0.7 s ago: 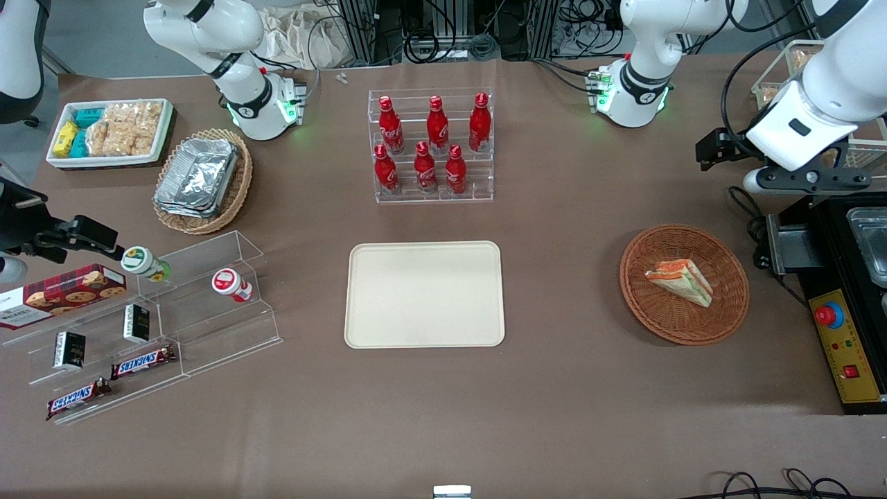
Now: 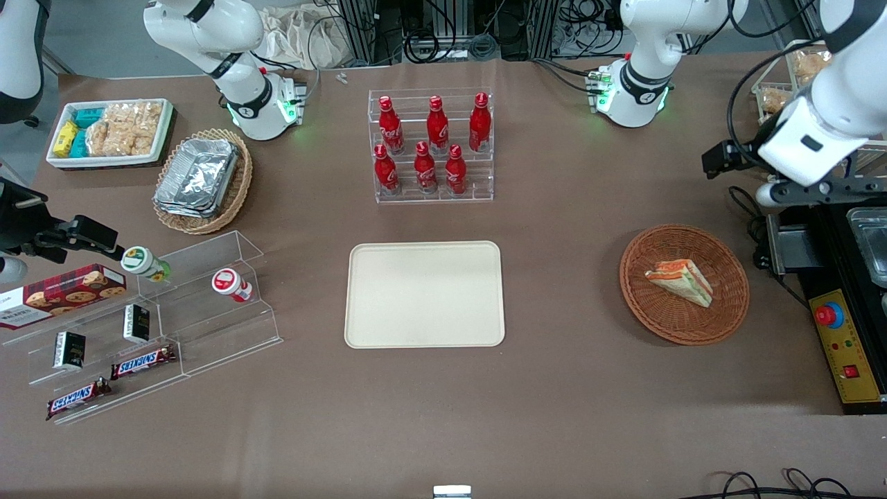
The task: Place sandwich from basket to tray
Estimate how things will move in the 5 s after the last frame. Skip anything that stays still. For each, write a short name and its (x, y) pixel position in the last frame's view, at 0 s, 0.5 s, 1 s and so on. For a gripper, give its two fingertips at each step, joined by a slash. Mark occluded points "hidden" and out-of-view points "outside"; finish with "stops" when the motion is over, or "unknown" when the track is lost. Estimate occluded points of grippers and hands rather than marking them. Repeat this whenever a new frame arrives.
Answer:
wrapped triangular sandwich: (681, 281) (681, 281) (681, 281) (681, 281) (681, 281) (685, 273) (673, 241) (576, 230) (506, 252) (484, 280) (481, 286)
gripper: (708, 177)/(765, 173) (708, 234)/(752, 211) (687, 267)/(714, 236) (676, 283)/(697, 252) (672, 291)/(691, 261) (679, 282)/(686, 271) (683, 234)/(689, 227) (563, 214)/(572, 211) (493, 229)/(501, 229) (474, 269)/(482, 269) (473, 272)/(488, 273)

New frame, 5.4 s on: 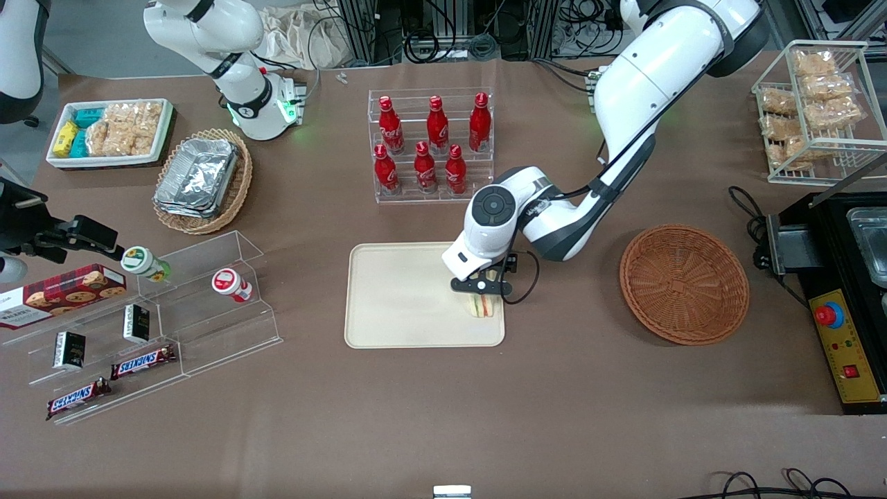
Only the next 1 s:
gripper: (463, 271)/(497, 274) (492, 272)/(536, 270) (565, 241)/(615, 240)

